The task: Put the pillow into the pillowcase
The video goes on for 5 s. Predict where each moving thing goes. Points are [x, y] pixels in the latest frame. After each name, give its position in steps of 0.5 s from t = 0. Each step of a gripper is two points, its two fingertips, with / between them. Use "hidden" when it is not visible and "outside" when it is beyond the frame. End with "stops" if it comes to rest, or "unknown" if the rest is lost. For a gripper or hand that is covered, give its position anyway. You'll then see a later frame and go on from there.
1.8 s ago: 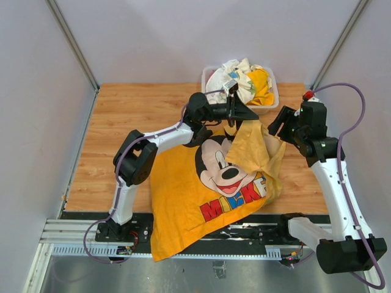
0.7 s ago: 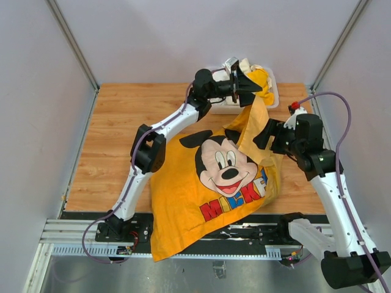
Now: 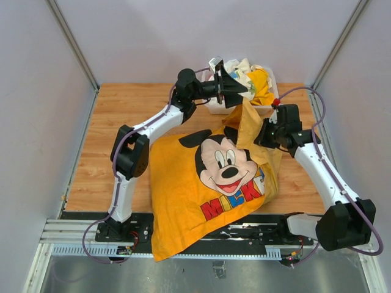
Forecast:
yellow Mickey pillowcase with pillow: [210, 179] [213, 177] [213, 178] [213, 179] [213, 178] [204, 163] [200, 153] stops
robot's left gripper: [247, 100]/[247, 89] [210, 98]/[212, 88] [186, 137]/[193, 126] [170, 159]/[180, 146] [172, 168]/[176, 163] [166, 142]/[166, 142] [154, 125]/[161, 117] [151, 150]/[158, 141] [153, 177]/[159, 167] [154, 187]/[160, 177] [154, 189]/[160, 179]
robot's right gripper: [255, 142]/[256, 142] [278, 161]/[279, 161] [279, 151]/[295, 161] [247, 151]/[264, 154] [241, 160]/[254, 160] [238, 155]/[239, 155] [228, 139]/[236, 139] [230, 152]/[245, 151] [232, 182]/[246, 182] [231, 192]/[244, 194] [228, 193]/[239, 197]

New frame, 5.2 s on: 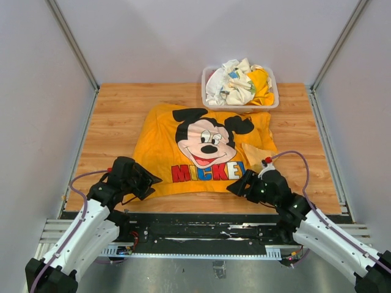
yellow Mickey pillowcase with pillow: [199, 151] [199, 151] [198, 150] [197, 148] [194, 144] stops
robot's left gripper: [154, 189]/[160, 180] [154, 190]/[160, 180] [154, 190]/[160, 180] [155, 203]/[161, 191] [158, 201]/[165, 189] [159, 192]/[164, 180] [167, 185]/[176, 176] [164, 188]/[176, 181] [156, 199]/[163, 188] [147, 200]/[152, 187] [151, 189]/[153, 176]
robot's right gripper: [228, 187]/[239, 192] [229, 182]/[237, 187] [236, 179]/[236, 179] [232, 174]/[232, 174] [225, 162]/[225, 162] [223, 157]/[224, 157] [224, 158]/[224, 158] [224, 158]/[224, 159] [224, 160]/[225, 160] [228, 161]/[228, 161] [228, 162]/[229, 162]

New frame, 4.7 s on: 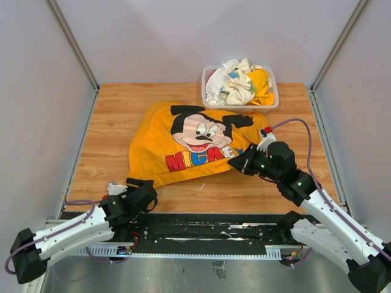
robot's left gripper: [148, 194]/[151, 181] [152, 184]/[153, 174] [152, 182]/[152, 175] [158, 184]/[162, 175] [175, 182]/[179, 172] [174, 181]/[176, 172] [164, 187]/[165, 175] [163, 185]/[164, 173] [163, 183]/[164, 170] [163, 180]/[163, 168] [163, 177]/[164, 166]
robot's right gripper: [229, 161]/[229, 161] [228, 163]/[228, 163] [228, 163]/[228, 163] [228, 164]/[228, 164] [228, 165]/[229, 165] [229, 166]/[229, 166] [228, 167]/[228, 167] [226, 161]/[226, 161] [222, 151]/[223, 151] [223, 154]/[224, 154] [226, 160]/[226, 160]

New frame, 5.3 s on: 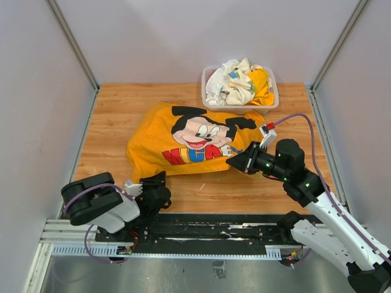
yellow Mickey pillowcase with pillow: [192, 142] [194, 141] [195, 141] [198, 139] [203, 137] [196, 133] [190, 128] [192, 109] [194, 113] [199, 104] [200, 102]
robot's left gripper: [163, 175]/[164, 171] [165, 171]/[165, 171] [160, 166]/[160, 166] [144, 149]/[144, 149] [131, 119]/[131, 119] [130, 83]/[130, 83] [141, 61]/[141, 61] [135, 53]/[135, 53] [137, 52]/[137, 52] [139, 51]/[139, 51] [145, 61]/[145, 61]
robot's right gripper: [227, 160]/[227, 160] [227, 162]/[227, 162] [228, 162]/[228, 162] [233, 152]/[233, 152] [228, 123]/[229, 123] [233, 104]/[234, 104] [237, 96]/[237, 96] [238, 81]/[238, 81] [237, 71]/[238, 71] [238, 62]/[238, 62] [232, 86]/[232, 86]

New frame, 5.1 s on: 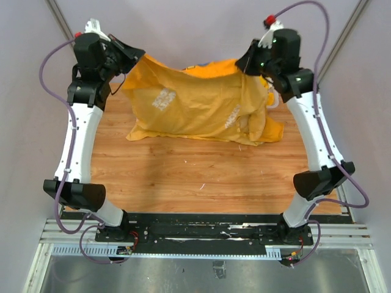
yellow Mickey pillowcase with pillow: [200, 103] [206, 111] [205, 117] [206, 110] [206, 112] [205, 115] [203, 115] [200, 114] [202, 98] [205, 92] [203, 99]
robot's left gripper: [142, 51]/[142, 51] [138, 46]/[138, 46] [148, 68]/[148, 68] [134, 34]/[134, 34] [151, 82]/[151, 82] [145, 60]/[145, 60] [129, 39]/[129, 39] [142, 79]/[142, 79] [140, 34]/[140, 34] [143, 30]/[143, 30] [143, 54]/[143, 54]
robot's right gripper: [236, 64]/[237, 64] [246, 59]/[246, 59] [236, 83]/[236, 83] [255, 54]/[256, 54] [231, 100]/[231, 100] [236, 71]/[237, 71] [248, 60]/[249, 60] [237, 92]/[237, 92] [249, 47]/[250, 47] [251, 44]/[252, 44] [247, 63]/[248, 63]

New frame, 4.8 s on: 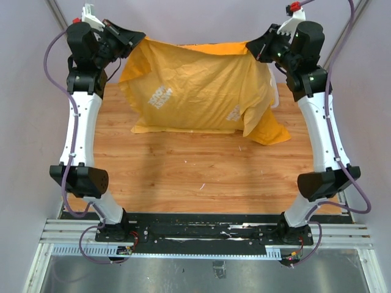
yellow Mickey pillowcase with pillow: [203, 91] [204, 115] [205, 145] [206, 160] [206, 161] [206, 160] [206, 160] [205, 162] [204, 164] [205, 163] [204, 154]
robot's left gripper: [143, 33]/[143, 33] [141, 85]/[141, 85] [150, 138]/[150, 138] [156, 168]/[156, 168] [156, 167]/[157, 166] [145, 143]/[151, 138] [155, 149]/[160, 145] [152, 166]/[157, 163] [146, 156]/[152, 153] [169, 161]/[174, 158] [170, 152]/[174, 148]
robot's right gripper: [248, 44]/[249, 44] [245, 96]/[245, 96] [240, 153]/[241, 153] [234, 177]/[235, 177] [226, 181]/[226, 181] [226, 169]/[234, 168] [222, 162]/[228, 161] [216, 189]/[222, 187] [220, 192]/[227, 188] [223, 180]/[230, 179] [220, 165]/[227, 165]

